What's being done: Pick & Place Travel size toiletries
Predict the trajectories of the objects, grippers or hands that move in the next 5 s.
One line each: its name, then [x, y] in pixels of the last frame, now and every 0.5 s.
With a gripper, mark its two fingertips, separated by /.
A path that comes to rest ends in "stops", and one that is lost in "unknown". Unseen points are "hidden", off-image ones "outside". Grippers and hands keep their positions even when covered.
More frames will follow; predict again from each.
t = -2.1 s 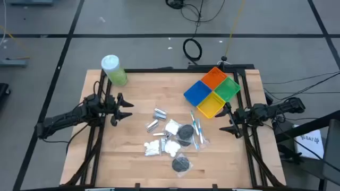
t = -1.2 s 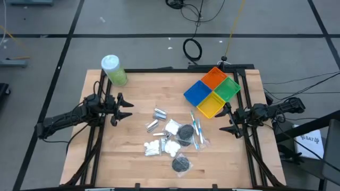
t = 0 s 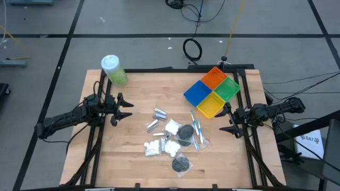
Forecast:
robot's right gripper: [217, 130]/[213, 119] [217, 130]/[213, 119] [217, 130]/[213, 119] [217, 130]/[213, 119] [217, 130]/[213, 119] [217, 130]/[213, 119] [217, 130]/[213, 119] [217, 130]/[213, 119] [223, 126]/[217, 115] [224, 124]/[218, 113] [207, 134]/[207, 124]

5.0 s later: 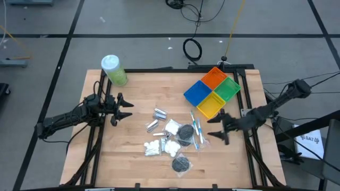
pink wrapped toothbrush: [199, 136] [199, 136] [199, 136] [199, 136] [200, 142] [198, 146] [195, 133] [206, 109] [216, 85] [219, 70] [216, 68]
blue wrapped toothbrush: [194, 139] [194, 139] [194, 139] [194, 139] [192, 143] [190, 149] stops
bagged black round pad: [185, 132] [185, 132] [185, 132] [185, 132] [183, 137] [178, 141] stops
bagged black round pad: [184, 139] [184, 139] [184, 139] [184, 139] [182, 142] [180, 146] stops
bag of cotton balls and swabs: [171, 147] [171, 147] [171, 147] [171, 147] [169, 149] [165, 151] stops
robot's right gripper: [207, 134]/[207, 124] [203, 147]/[206, 137] [206, 144]/[210, 135] [208, 145]/[210, 138] [209, 151]/[209, 150] [209, 153]/[209, 151] [204, 140]/[204, 138] [204, 104]/[205, 103] [209, 86]/[211, 86] [212, 77]/[214, 77] [210, 75]/[211, 75]

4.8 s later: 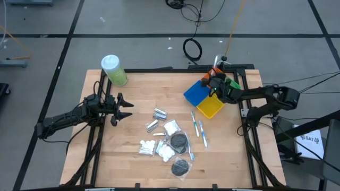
pink wrapped toothbrush: [215, 67] [218, 68] [216, 71] [214, 74] stops
blue wrapped toothbrush: [203, 134] [203, 134] [203, 134] [203, 134] [203, 134] [203, 134] hidden hidden hidden [192, 113] [207, 85]
robot's right gripper: [210, 75]/[211, 75] [213, 76]/[216, 76] [210, 77]/[216, 76] [198, 80]/[204, 74] [192, 118]/[196, 110] [197, 142]/[200, 135] [201, 135]/[205, 129] [201, 137]/[205, 132] [203, 137]/[204, 136] [193, 113]/[194, 113] [204, 81]/[205, 81]

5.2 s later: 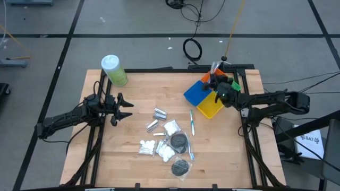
blue wrapped toothbrush: [212, 73] [219, 71] [212, 73] stops
green wrapped toothbrush: [192, 123] [192, 123] [192, 123] hidden hidden hidden hidden hidden hidden [183, 103] [198, 78]
robot's right gripper: [211, 74]/[212, 73] [216, 73]/[217, 73] [209, 75]/[213, 74] [200, 79]/[205, 76] [190, 114]/[194, 108] [189, 123]/[194, 119] [190, 124]/[195, 120] [191, 125]/[195, 122] [189, 124]/[189, 123] [183, 99]/[183, 98] [201, 76]/[202, 75]

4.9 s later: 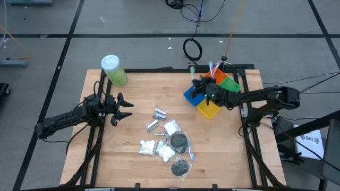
green wrapped toothbrush: [194, 79] [212, 74] [215, 74] [215, 75] stops
blue wrapped toothbrush: [190, 149] [190, 149] [190, 149] [190, 149] hidden hidden hidden [191, 138] [196, 105] [208, 76] [217, 71]
robot's right gripper: [194, 79]/[195, 79] [213, 74]/[214, 73] [215, 76]/[217, 76] [197, 81]/[202, 78] [190, 131]/[192, 125] [188, 149]/[191, 144] [195, 148]/[198, 144] [197, 142]/[197, 141] [200, 103]/[200, 103] [212, 77]/[212, 77] [214, 75]/[214, 74]

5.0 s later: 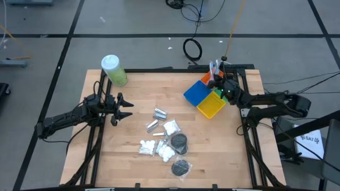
robot's left gripper: [135, 106]/[133, 114] [135, 106]/[133, 114] [135, 106]/[133, 114] [135, 106]/[133, 114] [135, 106]/[133, 114] [134, 104]/[132, 112] [133, 103]/[130, 110] [136, 103]/[135, 108] [149, 103]/[152, 110] [161, 104]/[163, 111] [159, 107]/[160, 114]
robot's right gripper: [214, 75]/[214, 74] [213, 74]/[214, 74] [212, 74]/[216, 74] [205, 73]/[209, 72] [204, 99]/[205, 94] [213, 114]/[213, 111] [212, 120]/[211, 117] [211, 121]/[211, 118] [211, 118]/[211, 115] stops

